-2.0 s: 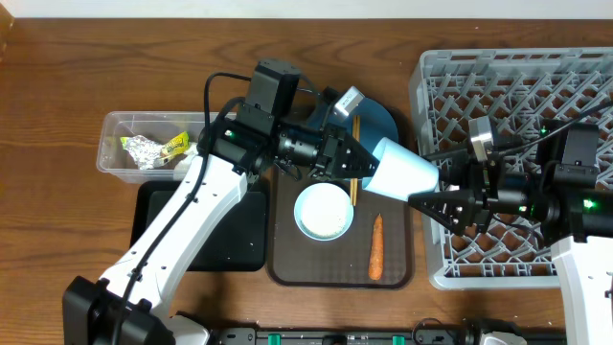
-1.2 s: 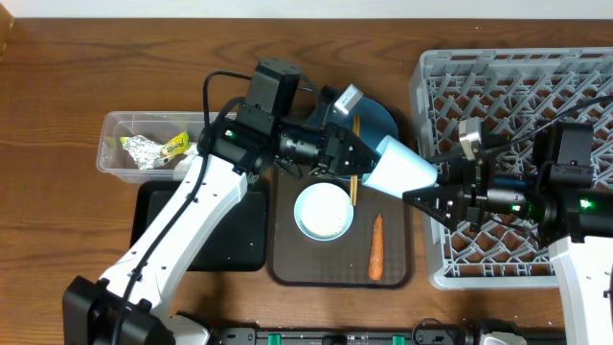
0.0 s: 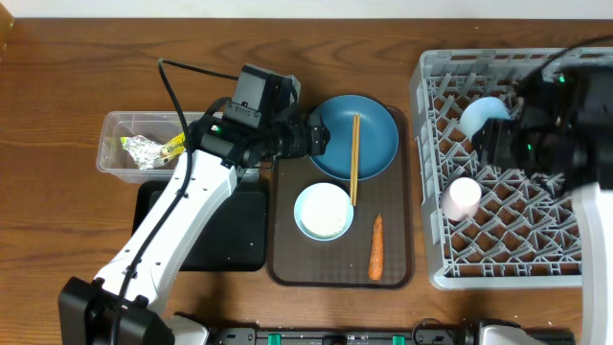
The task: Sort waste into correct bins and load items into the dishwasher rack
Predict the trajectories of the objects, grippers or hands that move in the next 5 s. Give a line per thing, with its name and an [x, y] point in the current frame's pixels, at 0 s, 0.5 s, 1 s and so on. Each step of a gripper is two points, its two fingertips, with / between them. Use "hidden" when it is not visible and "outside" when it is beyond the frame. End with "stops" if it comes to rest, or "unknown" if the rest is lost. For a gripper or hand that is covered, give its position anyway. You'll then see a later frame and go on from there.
light blue cup: [485, 119] [476, 130] [470, 134] [466, 137] [460, 142] [454, 148] [453, 155] stops
robot's right gripper: [474, 140]/[507, 143] [464, 137]/[494, 140] [458, 143]/[486, 146] [455, 142]/[484, 144] [452, 149]/[482, 152] [449, 150]/[487, 153] [429, 146]/[474, 151] stops

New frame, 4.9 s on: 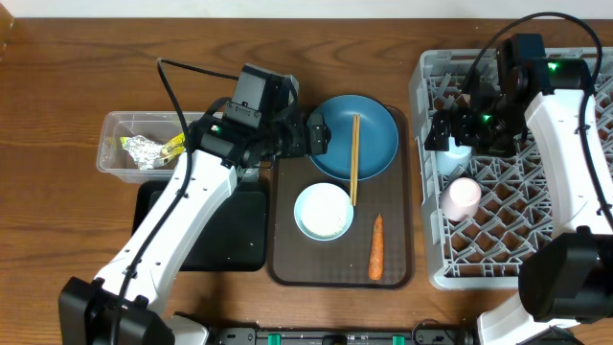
robot's left gripper: [284, 139]/[329, 134] [284, 139]/[329, 134] [279, 140]/[323, 135] [309, 164]/[346, 167] [291, 211]/[317, 215] [362, 254]/[387, 263] [376, 267]/[399, 276] [364, 258]/[387, 266] [371, 259]/[382, 263] [380, 246]/[393, 249] [229, 197]/[242, 192]

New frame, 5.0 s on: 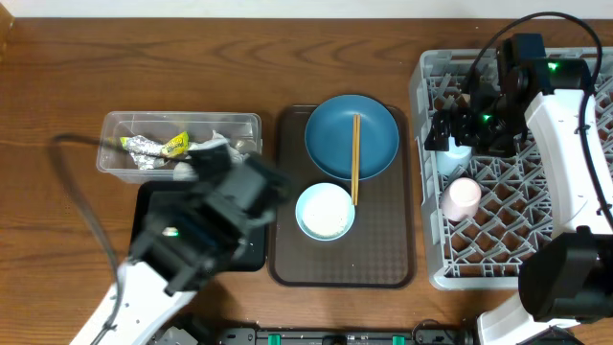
light blue bowl: [325, 212] [325, 212] [325, 212] [325, 212] [325, 212] [325, 212] [325, 212] [322, 214] [313, 220] stops
white rice: [325, 218] [325, 218] [325, 218] [325, 218] [325, 218] [325, 218] [325, 218] [322, 220] [314, 226] [313, 226] hidden
robot's left gripper: [229, 197]/[242, 192] [189, 217]/[198, 207] [207, 233]/[214, 223] [212, 238]/[220, 227] [213, 234]/[233, 218] [259, 209]/[270, 205] [307, 216]/[316, 215] [304, 232]/[313, 232] [299, 237]/[308, 237] [297, 216]/[310, 215] [322, 231]/[338, 234]

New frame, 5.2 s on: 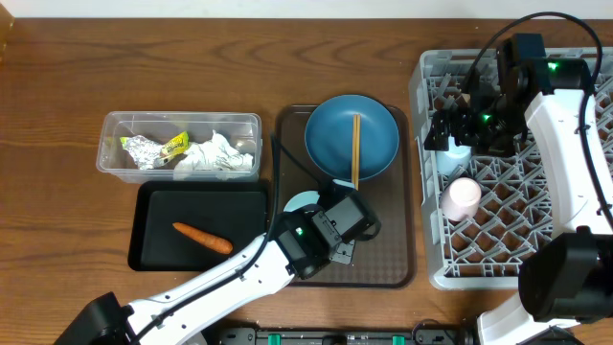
light blue bowl: [311, 219] [311, 219] [311, 220] [311, 220] [306, 221] [296, 218] [268, 210] [241, 206] [223, 207] [215, 213] [221, 222]
white rice: hidden hidden [311, 226] [311, 226] hidden hidden hidden hidden hidden [210, 225] [213, 232]
robot's left gripper: [325, 229]/[343, 234] [325, 230]/[345, 235] [329, 230]/[348, 236] [329, 235]/[340, 238] [332, 227]/[333, 228] [324, 228]/[325, 228] [295, 213]/[296, 213] [271, 207]/[273, 207] [249, 203]/[251, 203] [242, 203]/[243, 203] [236, 212]/[236, 212]

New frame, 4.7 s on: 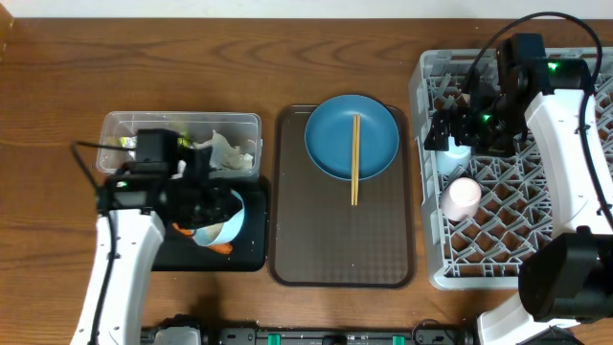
light blue bowl: [215, 217] [225, 226] [234, 212] [238, 210] [238, 210] [239, 209] [236, 208] [225, 207] [215, 207] [218, 214] [219, 216]
white rice: [210, 225] [216, 237] [222, 226] [223, 227] [223, 227] [224, 228] [227, 228] [232, 227] stops
robot's left gripper: [239, 206]/[240, 206] [236, 217]/[237, 217] [240, 203]/[241, 203] [241, 202]/[241, 201] [241, 202]/[241, 201] [242, 203]/[242, 203] [242, 199]/[243, 199] [222, 192]/[222, 191] [209, 194]/[209, 193] [211, 198]/[211, 198] [211, 199]/[210, 199]

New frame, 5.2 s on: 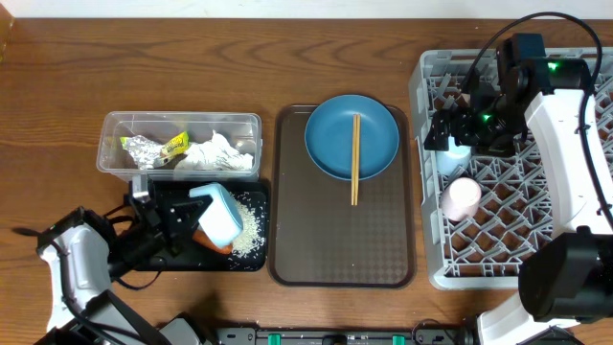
light blue bowl: [217, 215] [216, 217] [218, 218] [235, 218] [252, 219] [269, 221] [288, 226] [307, 231] [315, 233] stops
robot's left gripper: [210, 199]/[210, 198] [211, 202]/[211, 201] [215, 203]/[214, 203] [221, 204]/[221, 204] [256, 214]/[257, 215] [306, 227]/[308, 228] [334, 234]/[335, 234] [331, 230]/[342, 232] [326, 210]/[347, 214] [336, 159]/[359, 163] [336, 160]/[355, 163]

